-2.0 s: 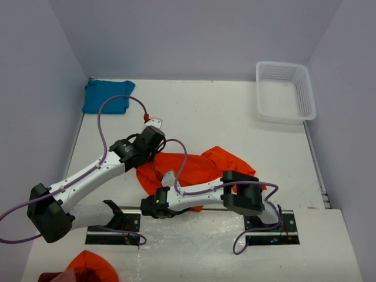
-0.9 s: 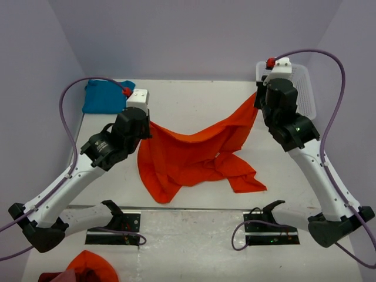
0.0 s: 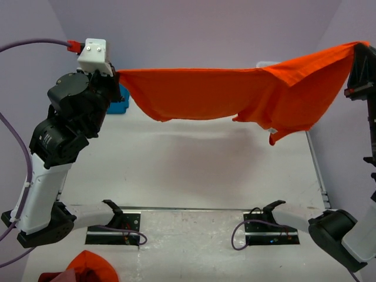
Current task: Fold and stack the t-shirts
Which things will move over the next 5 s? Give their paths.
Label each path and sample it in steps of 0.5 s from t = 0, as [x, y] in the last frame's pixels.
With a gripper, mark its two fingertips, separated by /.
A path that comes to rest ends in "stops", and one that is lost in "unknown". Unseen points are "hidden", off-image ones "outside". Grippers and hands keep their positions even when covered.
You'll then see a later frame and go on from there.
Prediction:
orange t-shirt: [250, 94] [238, 138] [239, 144] [241, 149] [242, 154] [245, 156] [239, 155] [231, 147] [215, 145] [192, 152] [198, 160]
robot's left gripper: [118, 72]/[118, 72] [130, 93]/[130, 93] [153, 144]/[153, 144] [169, 158]/[169, 158] [183, 159]/[184, 159] [169, 155]/[180, 158] [173, 125]/[185, 129] [174, 155]/[177, 156] [167, 126]/[171, 127] [160, 131]/[167, 131] [170, 146]/[178, 147]
robot's right gripper: [359, 39]/[359, 39] [332, 62]/[332, 62] [313, 71]/[313, 71] [291, 77]/[291, 77] [290, 79]/[290, 79] [296, 75]/[296, 75] [264, 73]/[264, 73] [234, 52]/[234, 52] [210, 72]/[210, 72] [221, 69]/[221, 69] [220, 81]/[220, 81]

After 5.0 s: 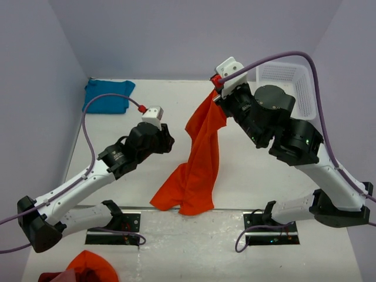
orange t-shirt: [198, 160] [199, 166] [203, 166] [204, 166] [203, 166] [198, 165] [199, 161] stops
robot's left gripper: [166, 139]/[174, 140] [190, 183]/[193, 183] [200, 190]/[206, 191] [193, 197]/[193, 197] [183, 195]/[183, 195] [171, 178]/[171, 178] [167, 162]/[168, 162] [166, 161]/[172, 161] [163, 177]/[167, 179] [163, 182]/[167, 186] [170, 184]/[174, 189]
robot's right gripper: [218, 82]/[218, 82] [218, 87]/[218, 87] [232, 93]/[232, 93] [238, 95]/[238, 95] [238, 100]/[238, 100] [238, 118]/[238, 118] [236, 130]/[236, 130] [240, 128]/[240, 128] [249, 129]/[249, 129] [248, 132]/[248, 132] [250, 133]/[250, 133]

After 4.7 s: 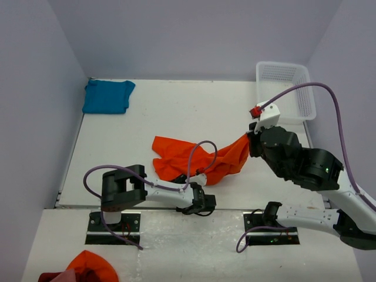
orange t-shirt: [200, 160] [201, 160] [201, 160] [201, 157] [202, 149] [203, 141] [215, 129] [247, 110] [209, 103] [192, 79] [205, 93]
robot's left gripper: [165, 182]/[169, 187] [169, 183]/[173, 188] [165, 179]/[169, 183] [167, 181]/[169, 183] [169, 182]/[169, 182] [163, 144]/[163, 144] [140, 105]/[140, 105] [128, 73]/[128, 73] [116, 68]/[116, 68] [108, 59]/[108, 59] [80, 53]/[80, 53]
robot's right gripper: [248, 133]/[248, 133] [250, 134]/[250, 134] [251, 134]/[251, 134] [251, 134]/[251, 134] [249, 131]/[249, 131] [251, 103]/[251, 103] [281, 64]/[281, 64] [359, 43]/[359, 43] [281, 17]/[281, 17] [279, 23]/[279, 23] [319, 30]/[319, 30]

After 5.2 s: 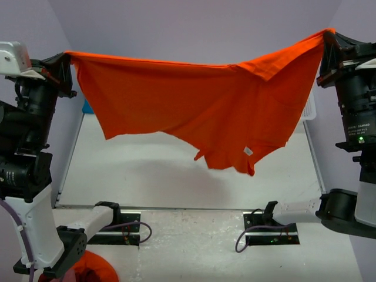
orange t-shirt: [210, 103] [202, 92] [198, 83] [211, 91] [194, 138] [192, 152] [193, 154] [193, 154] [193, 155] [193, 157] [193, 158]
robot's left gripper: [70, 51]/[70, 51] [115, 57]/[115, 57] [111, 46]/[111, 46] [91, 52]/[91, 52] [107, 54]/[107, 54] [138, 110]/[138, 110] [141, 107]/[141, 107] [136, 107]/[136, 107] [139, 111]/[139, 111] [139, 117]/[139, 117] [134, 124]/[134, 124]
robot's right gripper: [327, 27]/[327, 27] [277, 13]/[277, 13] [267, 18]/[267, 18] [311, 31]/[311, 31] [278, 24]/[278, 24] [242, 85]/[242, 85] [235, 94]/[235, 94] [237, 94]/[237, 94] [239, 103]/[239, 103] [237, 125]/[237, 125] [237, 137]/[237, 137]

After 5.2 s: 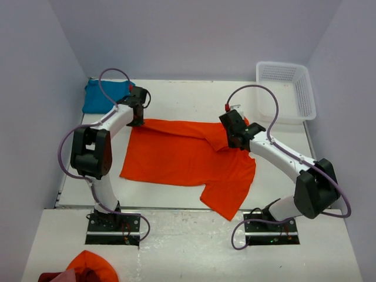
orange t-shirt: [193, 159] [193, 159] [193, 159] [193, 159] [193, 159] [193, 159] [193, 159] [193, 159] [193, 157] [190, 153] [187, 152]
robot's left gripper: [134, 126]/[134, 126] [123, 128]/[137, 127] [125, 125]/[139, 124] [136, 119]/[143, 118] [138, 121]/[142, 121] [137, 122]/[142, 122] [137, 125]/[142, 124] [133, 125]/[140, 124] [134, 124]/[135, 124] [130, 123]/[130, 123] [125, 124]/[126, 123]
robot's right gripper: [236, 142]/[236, 142] [236, 153]/[236, 153] [236, 157]/[244, 157] [237, 118]/[248, 119] [241, 124]/[250, 125] [241, 122]/[245, 122] [246, 123]/[246, 123] [249, 123]/[249, 123] [251, 119]/[251, 119] [254, 114]/[254, 114] [249, 119]/[250, 120]

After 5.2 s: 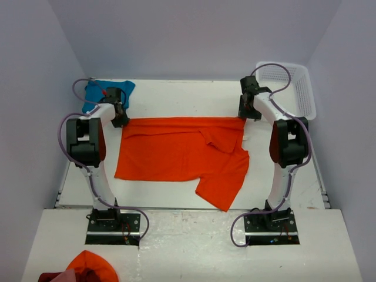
robot's left gripper: [122, 126]/[126, 124] [117, 116]/[130, 112] [128, 134]/[138, 131] [169, 132]/[177, 131] [198, 144]/[204, 143] [205, 142]/[210, 141] [207, 143]/[212, 142] [209, 143]/[211, 142] [210, 143]/[210, 143] [210, 141]/[210, 141] [210, 139]/[210, 139]
robot's right gripper: [245, 120]/[255, 120] [233, 124]/[246, 125] [215, 134]/[221, 134] [218, 142]/[226, 141] [229, 131]/[238, 131] [232, 132]/[242, 132] [234, 132]/[243, 133] [234, 132]/[243, 133] [234, 134]/[243, 134] [230, 144]/[236, 146] [230, 150]/[235, 152]

